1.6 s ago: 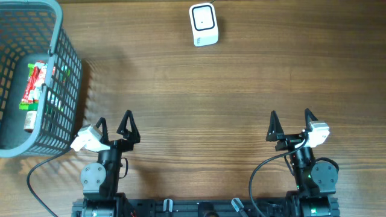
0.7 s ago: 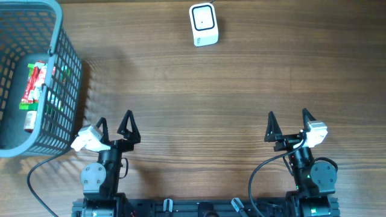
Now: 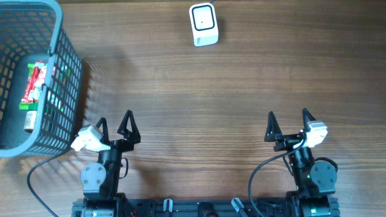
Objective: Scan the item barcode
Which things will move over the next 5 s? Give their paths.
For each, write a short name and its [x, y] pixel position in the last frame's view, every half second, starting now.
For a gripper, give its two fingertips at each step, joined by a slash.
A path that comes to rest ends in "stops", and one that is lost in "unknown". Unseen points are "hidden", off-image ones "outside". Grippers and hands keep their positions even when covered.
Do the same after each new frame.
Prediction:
robot's left gripper: [105, 118]/[129, 111] [105, 118]/[129, 111] [105, 118]/[129, 111] [105, 118]/[129, 111] [110, 119]/[134, 114] [94, 133]/[125, 120] [63, 77]/[103, 63] outside/[3, 68] outside/[8, 88] [9, 113]/[40, 101] [23, 120]/[51, 109]

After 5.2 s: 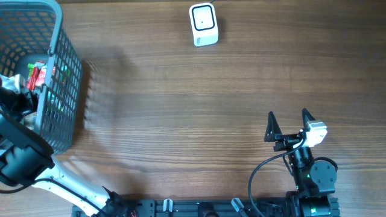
jar with green lid: [31, 118] [31, 118] [31, 117] [31, 116] hidden [70, 48] [149, 74] [207, 93] [238, 105] [242, 111] [244, 113]
robot's left gripper: [24, 118]/[49, 108] [27, 121]/[53, 111] [30, 127]/[53, 119] [28, 122]/[46, 116] outside/[11, 86] [30, 35]/[57, 34] [145, 70]/[166, 74] [216, 89]/[232, 94] [232, 99]/[247, 103] [237, 107]/[252, 112] [231, 107]/[258, 114]

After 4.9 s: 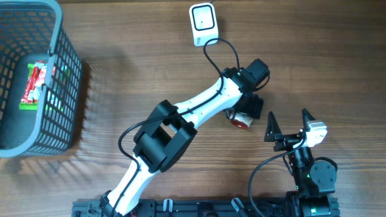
robot's left gripper: [232, 107]/[257, 114] [232, 101]/[259, 109] [146, 16]/[181, 15] outside [2, 91]/[34, 79] [23, 71]/[55, 71] [34, 77]/[64, 78] [39, 82]/[68, 83] [40, 83]/[69, 83] [33, 80]/[63, 79] [29, 82]/[59, 79]

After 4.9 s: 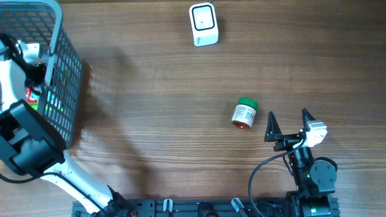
green snack bag: [45, 88] [45, 88] [46, 88] [47, 88] [49, 89] [46, 89] [39, 91] [38, 91] [39, 87] [51, 67] [75, 59]
red stick sachet: [31, 84] hidden hidden hidden hidden hidden hidden [27, 90] [25, 90] hidden hidden
light teal packet: [47, 92] [47, 92] [48, 92] [48, 92] [50, 93] [47, 93] [41, 94] [40, 93] [38, 85] [35, 61] [52, 49]
robot's left gripper: [30, 81]/[60, 79] [34, 85]/[62, 82] [40, 85]/[67, 82] [45, 84]/[72, 83] [46, 86]/[74, 87] [35, 87]/[63, 85] [37, 92]/[58, 89] [42, 92]/[48, 90] [28, 80]/[33, 78] outside [70, 70]/[79, 70]

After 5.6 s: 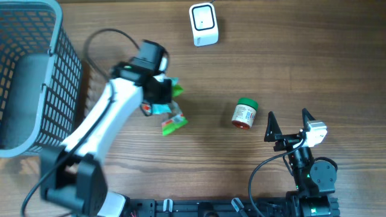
green snack bag: [165, 108] [178, 115] [183, 117] stops
red stick sachet: [154, 107] [170, 111] [176, 113] stops
light teal packet: [165, 96] [185, 108] [193, 113] stops
robot's left gripper: [160, 96]/[166, 96] [182, 111]/[205, 116] [181, 107]/[206, 113] [175, 109]/[197, 115] [164, 106]/[164, 106] [159, 123]/[160, 123] [165, 128]/[165, 128] [114, 90]/[136, 81] [108, 92]/[136, 79] stops

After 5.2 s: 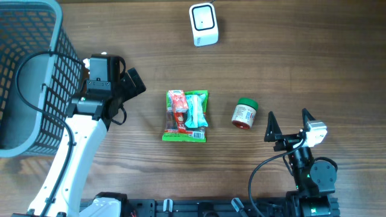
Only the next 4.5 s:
jar with green lid: [245, 113] [245, 113] [245, 113] [245, 113] [245, 113] [245, 113] [244, 113] [244, 113] [247, 111] [257, 101]
robot's right gripper: [271, 113]/[302, 109] [271, 113]/[302, 109] [275, 110]/[303, 110] [279, 72]/[313, 81] [250, 90]/[277, 100] [236, 99]/[259, 110] [236, 101]/[255, 109] [234, 103]/[253, 108] [237, 101]/[253, 105] [251, 84]/[270, 88]

